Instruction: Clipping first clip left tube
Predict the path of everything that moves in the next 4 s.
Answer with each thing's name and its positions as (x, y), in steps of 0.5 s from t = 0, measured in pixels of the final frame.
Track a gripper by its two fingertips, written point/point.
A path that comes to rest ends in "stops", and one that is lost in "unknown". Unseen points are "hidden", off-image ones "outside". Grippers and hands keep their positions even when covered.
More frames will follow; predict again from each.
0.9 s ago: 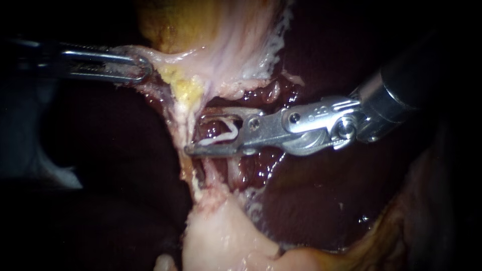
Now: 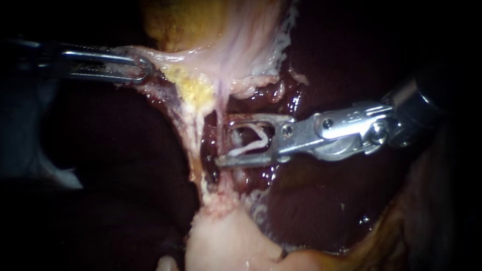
white surgical clip: (249, 141) (271, 157) (255, 181) (245, 180) (225, 185) (204, 193) (186, 210) (175, 228) (172, 229)
pale yellowish tissue tube: (194, 155) (194, 155) (194, 155) (194, 155) (194, 155) (192, 156) (186, 166) (181, 176) (181, 179)
right gripper: (222, 119)/(216, 161) (239, 135)/(238, 183) (228, 165)/(224, 212) (220, 166)/(215, 207) (201, 170)/(196, 209) (179, 176)/(176, 216) (158, 194)/(157, 234) (146, 215)/(148, 257) (146, 223)/(146, 241)

